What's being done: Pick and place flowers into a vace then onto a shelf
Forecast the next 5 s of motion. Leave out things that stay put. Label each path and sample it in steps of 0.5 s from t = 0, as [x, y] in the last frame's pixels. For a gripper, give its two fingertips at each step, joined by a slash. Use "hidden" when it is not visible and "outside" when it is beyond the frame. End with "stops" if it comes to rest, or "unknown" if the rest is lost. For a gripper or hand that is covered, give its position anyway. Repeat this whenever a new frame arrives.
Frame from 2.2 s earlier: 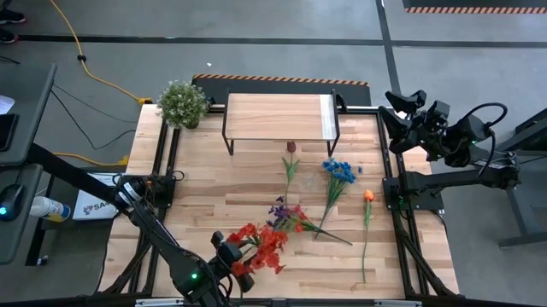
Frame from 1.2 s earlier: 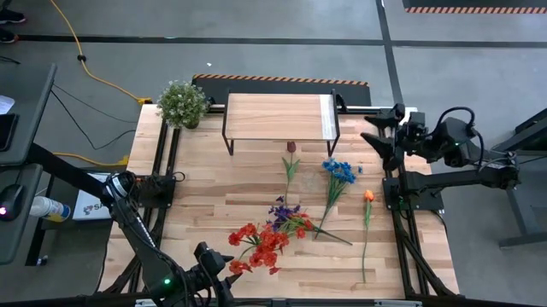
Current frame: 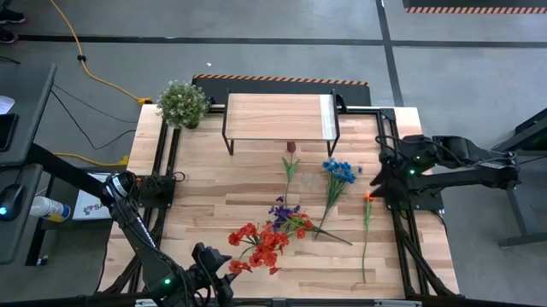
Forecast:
robot's left gripper: [231, 257]/[241, 272] [226, 256]/[236, 270] [222, 261]/[232, 275] [222, 261]/[232, 275] [222, 268]/[232, 282] stops
robot's right gripper: [369, 196]/[368, 187] [375, 197]/[381, 192] [367, 208]/[376, 202] [365, 226]/[376, 220] [369, 224]/[383, 217] [367, 227]/[381, 221] [360, 228]/[373, 223] [360, 230]/[372, 223] [360, 230]/[372, 223] [361, 231]/[372, 226] [362, 224]/[363, 223]

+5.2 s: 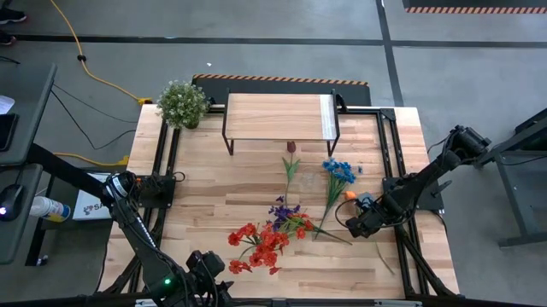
orange tulip: [370, 230] [369, 232] [370, 237] [358, 236] [350, 222] [353, 204] [357, 207] [339, 227] [320, 245] [312, 250] [307, 245]
robot's left gripper: [223, 270]/[233, 284] [222, 271]/[232, 285] [222, 271]/[232, 285] [222, 271]/[232, 285] [222, 271]/[232, 286] [223, 273]/[233, 287] [233, 283]/[242, 297] [232, 285]/[241, 299] [229, 305]/outside [225, 298]/outside [231, 250]/[239, 279]
robot's right gripper: [362, 223]/[363, 223] [360, 226]/[361, 226] [369, 238]/[369, 237] [350, 236]/[350, 236] [338, 217]/[338, 217] [349, 198]/[348, 198] [356, 205]/[356, 205] [329, 235]/[329, 234] [310, 258]/[310, 258] [304, 262]/[304, 262] [300, 256]/[300, 256]

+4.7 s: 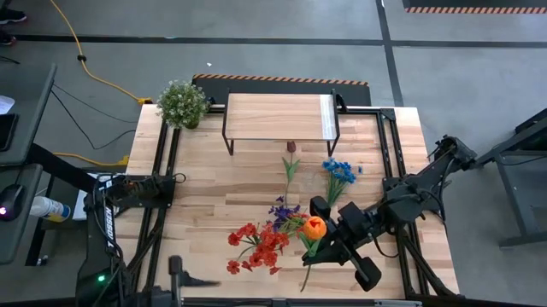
orange tulip: [312, 249] [304, 241] [296, 232] [295, 229] [295, 229] [296, 229] [296, 229] [296, 229] [293, 226] [291, 226] [294, 230]
robot's left gripper: [221, 282]/outside [251, 237]/[260, 265] [279, 225]/[286, 253] [280, 222]/[287, 250] [294, 219]/[300, 246] [295, 217]/[302, 244] [300, 217]/[306, 244] [299, 217]/[305, 244] [301, 225]/[303, 237] [301, 232]/[302, 235] [301, 232]/[301, 234]
robot's right gripper: [304, 261]/[304, 261] [295, 252]/[295, 252] [288, 240]/[288, 240] [286, 237]/[286, 237] [288, 240]/[288, 240] [289, 241]/[289, 241] [289, 241]/[289, 241] [289, 241]/[289, 241] [288, 241]/[288, 241] [287, 240]/[287, 240] [289, 244]/[287, 239]

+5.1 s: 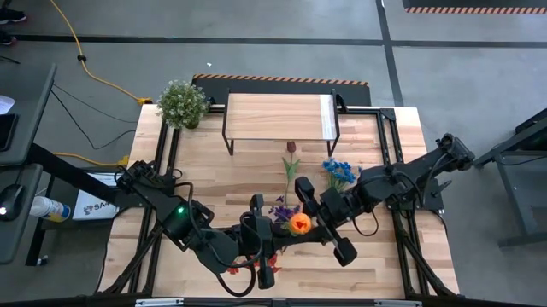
orange tulip: [295, 231] [302, 225] [262, 239] [222, 254] [194, 269] [200, 302] [197, 305] [191, 292] [172, 261] [167, 213] [187, 173]
robot's left gripper: [301, 232]/[301, 234] [301, 230]/[302, 233] [296, 224]/[297, 226] [239, 234]/[240, 237] [226, 261]/[227, 263] [223, 296]/[224, 299] [225, 295]/[226, 298] [217, 278]/[218, 281] [205, 252]/[206, 255] [202, 201]/[204, 204] [215, 170]/[217, 172]
robot's right gripper: [291, 246]/[287, 240] [304, 244]/[296, 231] [314, 240]/[306, 227] [317, 239]/[309, 226] [316, 237]/[309, 225] [316, 237]/[308, 225] [312, 231]/[305, 218] [310, 228]/[304, 215] [308, 224]/[303, 211] [305, 217]/[301, 204] [303, 210]/[299, 198]

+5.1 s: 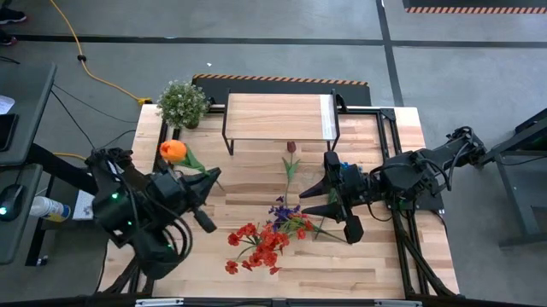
orange tulip: [191, 165] [208, 177] [213, 191] [212, 191] [210, 188] [212, 189] [215, 193] [216, 197] [220, 201] [221, 204] [225, 209]
robot's left gripper: [219, 170]/[221, 172] [230, 182]/[231, 184] [232, 198]/[233, 199] [234, 202]/[235, 203] [227, 191]/[229, 193] [227, 194]/[228, 196] [227, 198]/[229, 199] [232, 205]/[233, 206] [236, 210]/[237, 211] [238, 213]/[239, 214] [241, 216]/[242, 217]

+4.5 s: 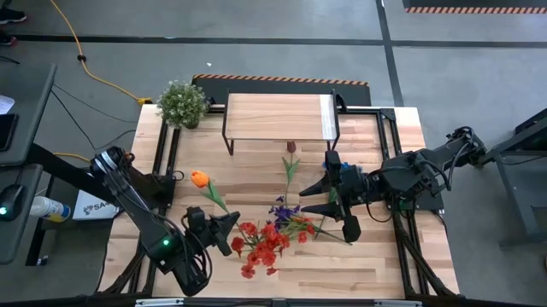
orange tulip: [221, 204] [225, 209] [229, 214] [232, 219] [236, 223] [242, 229] [245, 233] [245, 234] stops
robot's left gripper: [238, 213]/[239, 214] [241, 216]/[242, 217] [242, 217]/[243, 218] [244, 221]/[245, 222] [246, 223]/[247, 225] [244, 223]/[249, 228] [244, 226]/[248, 232] [241, 231]/[246, 237] [234, 234]/[239, 241] [226, 238]/[231, 245] [217, 247]/[221, 254]

